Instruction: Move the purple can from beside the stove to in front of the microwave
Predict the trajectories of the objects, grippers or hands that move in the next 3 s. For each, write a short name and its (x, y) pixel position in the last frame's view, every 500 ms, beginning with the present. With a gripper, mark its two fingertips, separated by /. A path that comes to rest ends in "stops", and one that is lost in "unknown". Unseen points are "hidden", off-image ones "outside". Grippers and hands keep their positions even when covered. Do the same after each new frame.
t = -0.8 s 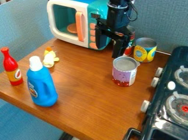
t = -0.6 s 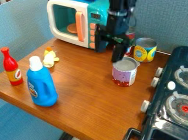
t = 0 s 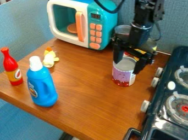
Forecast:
purple can: (125, 71) (124, 71) (118, 69) (113, 68) (108, 66) (90, 60) (79, 55)
black robot gripper: (116, 63)/(135, 74) (126, 62)/(145, 73) (118, 62)/(135, 73) (110, 62)/(126, 73) (101, 62)/(117, 73) (77, 56)/(93, 66) (63, 50)/(78, 60)

